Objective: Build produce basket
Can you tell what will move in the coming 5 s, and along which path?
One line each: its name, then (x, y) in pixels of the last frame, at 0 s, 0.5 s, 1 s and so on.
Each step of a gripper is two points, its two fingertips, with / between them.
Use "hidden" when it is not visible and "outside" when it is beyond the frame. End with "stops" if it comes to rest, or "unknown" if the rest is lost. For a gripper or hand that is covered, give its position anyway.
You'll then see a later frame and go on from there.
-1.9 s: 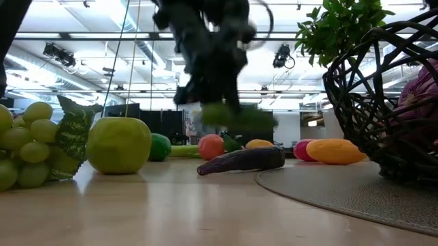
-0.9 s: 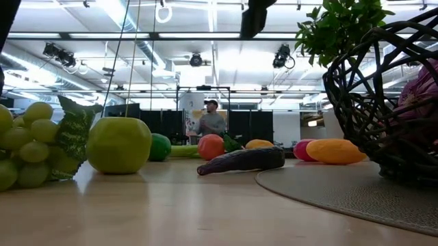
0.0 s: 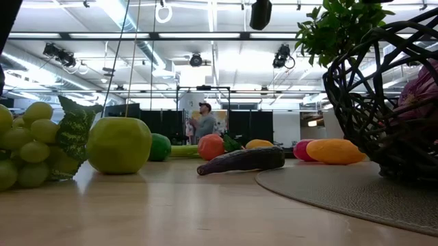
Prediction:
green apple: (119, 146) (119, 146) (119, 146) (119, 146) (119, 146) (119, 146) (119, 146) (120, 146) (132, 137) hidden hidden
robot's left gripper: outside (298, 21)/outside (251, 39)/(262, 10) (160, 64)/(164, 40) (129, 71)/(136, 57) (125, 86)/(141, 69) (110, 111)/(132, 96) (107, 141)/(122, 140) (120, 140)/(132, 136) (220, 67)/(243, 29) outside
robot's right gripper: outside outside outside outside outside/(398, 24) outside/(403, 24) outside/(410, 25) outside/(415, 25) outside/(435, 25) outside outside

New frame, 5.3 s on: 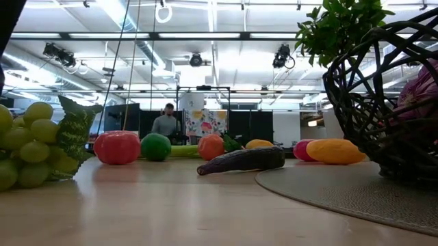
green apple: hidden hidden (338, 0) (336, 1) (368, 8) (418, 23) hidden hidden hidden hidden hidden
robot's left gripper: outside outside outside outside outside (260, 13)/outside (215, 33)/outside (176, 31)/outside (121, 29)/outside (27, 47)/outside outside
robot's right gripper: outside outside outside outside/(356, 0) outside/(384, 13) outside outside outside outside outside outside

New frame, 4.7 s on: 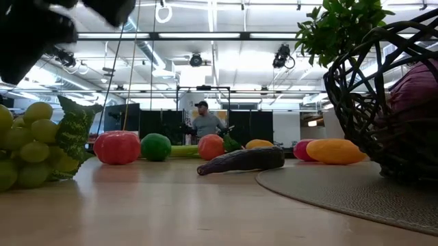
bunch of green grapes: (38, 145) (43, 146) (63, 126) (111, 46) hidden hidden hidden hidden (282, 0) hidden hidden
robot's left gripper: (0, 86)/outside outside outside (153, 30)/outside outside outside outside outside outside outside (244, 8)/outside

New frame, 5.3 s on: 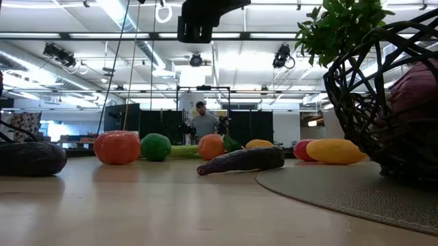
thick dark eggplant: (27, 159) (27, 159) (27, 159) (27, 159) (31, 154) (40, 144) hidden hidden hidden hidden hidden
robot's left gripper: (247, 0)/outside (200, 61)/(224, 8) (11, 95)/outside outside outside outside (174, 10)/outside outside outside outside outside
robot's right gripper: outside outside outside/(420, 23) outside/(420, 17) outside/(421, 17) outside/(394, 23) outside outside outside outside outside

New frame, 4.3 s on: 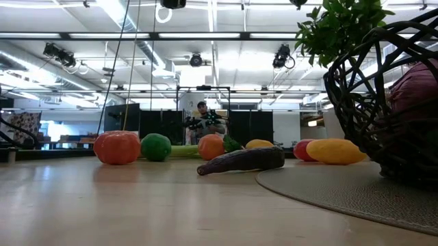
robot's left gripper: outside outside outside (208, 8)/outside (196, 3)/outside (199, 7)/outside (203, 21)/outside (219, 98)/(238, 75) (224, 153)/(243, 151) (223, 170)/(244, 163) (227, 174)/(231, 173)

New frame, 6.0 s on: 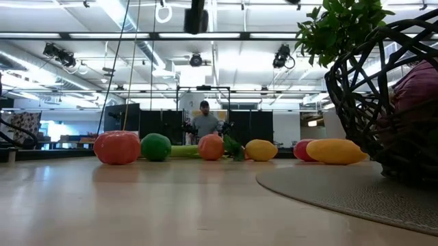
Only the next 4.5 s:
robot's left gripper: outside outside outside outside outside outside outside (222, 9)/outside (93, 22)/outside outside

